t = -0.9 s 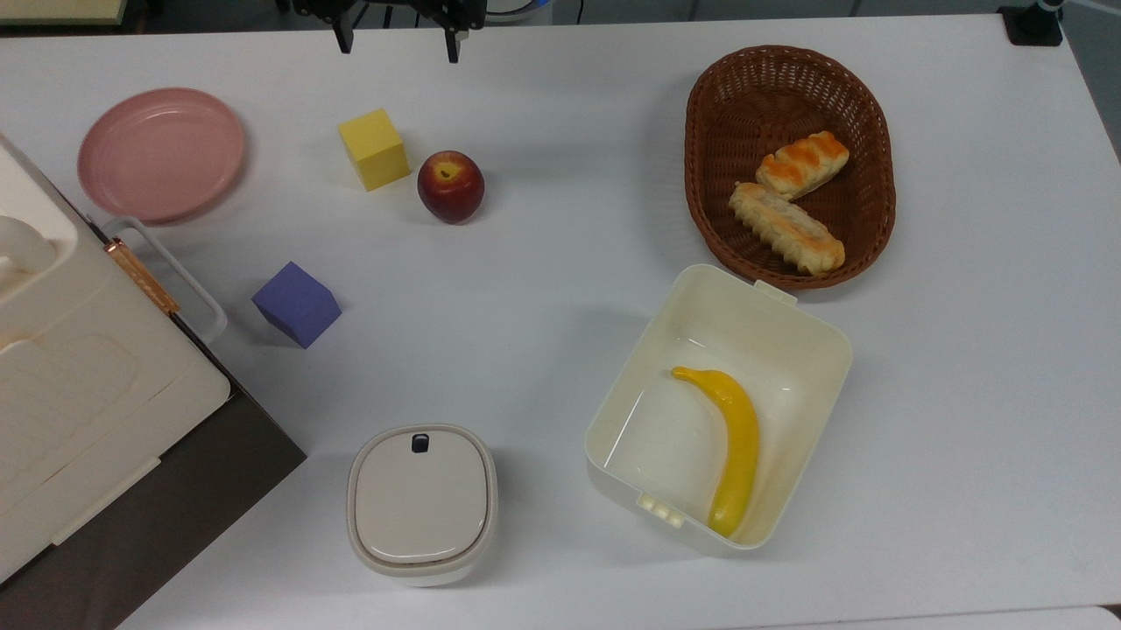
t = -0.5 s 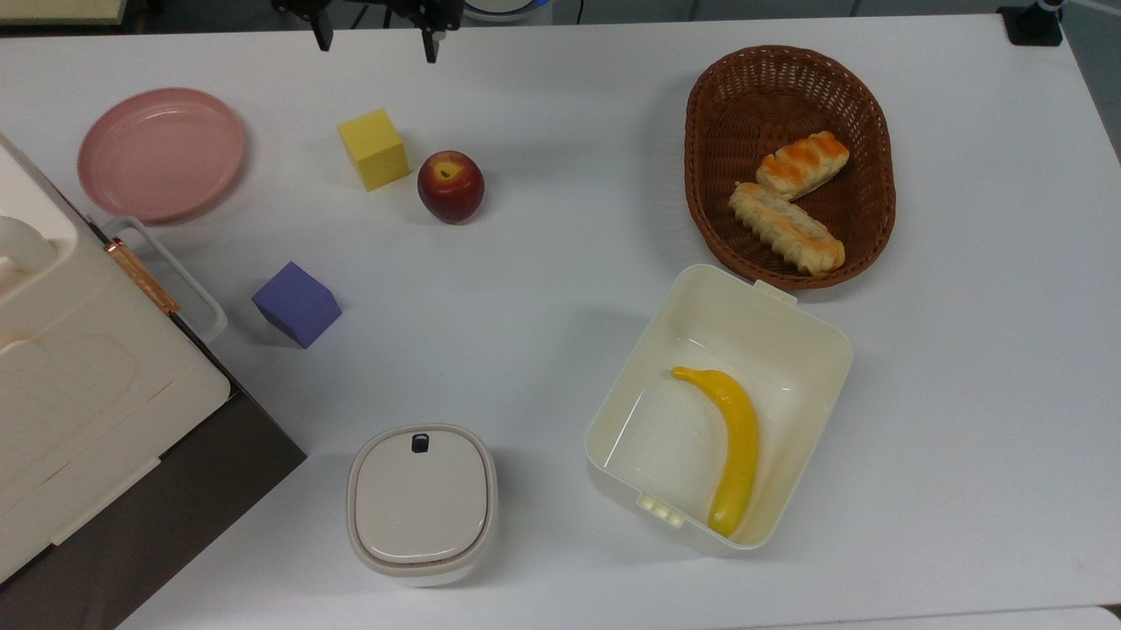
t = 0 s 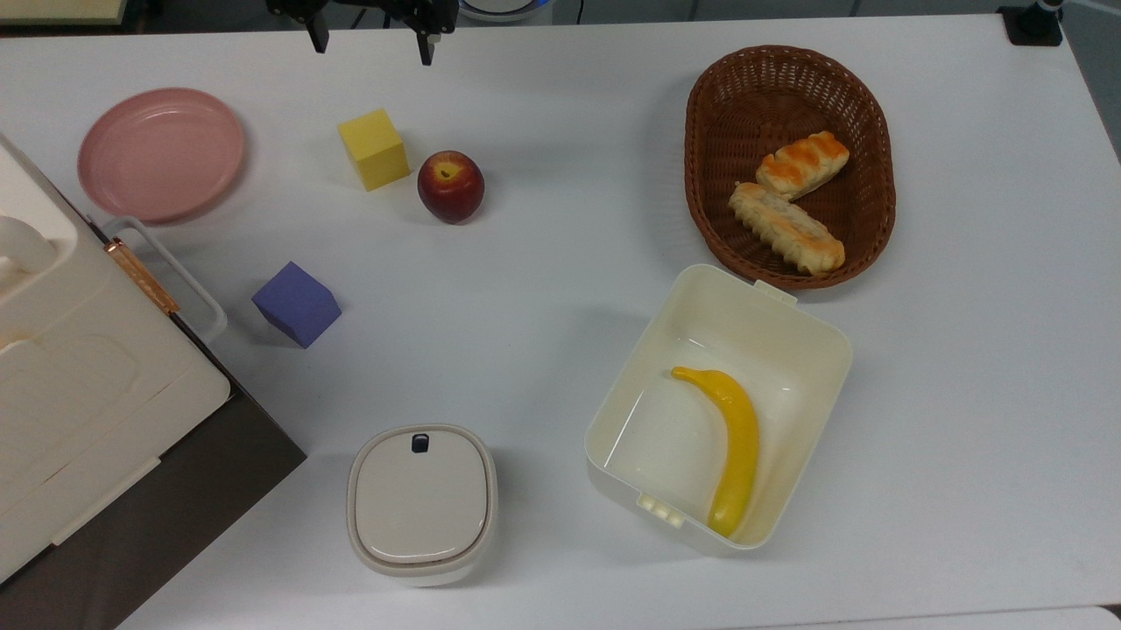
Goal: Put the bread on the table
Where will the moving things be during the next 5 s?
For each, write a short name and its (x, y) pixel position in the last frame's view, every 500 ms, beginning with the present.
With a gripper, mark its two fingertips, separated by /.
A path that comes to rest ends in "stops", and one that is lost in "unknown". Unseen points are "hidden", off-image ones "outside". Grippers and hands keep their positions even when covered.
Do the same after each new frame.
long ridged bread: (786, 229) (786, 229) (786, 229) (786, 229) (786, 229) (786, 229) (786, 229) (784, 231) (794, 199) (697, 196) (517, 265)
gripper: (329, 45)/(424, 57) (340, 50)/(435, 61) (462, 102)/(553, 98) (582, 133)/(666, 116) (670, 183)/(741, 158) (746, 197)/(812, 175) (754, 223)/(815, 201) (754, 235)/(790, 225) (768, 204)/(801, 198) (680, 181)/(724, 180) (472, 192)/(540, 193)

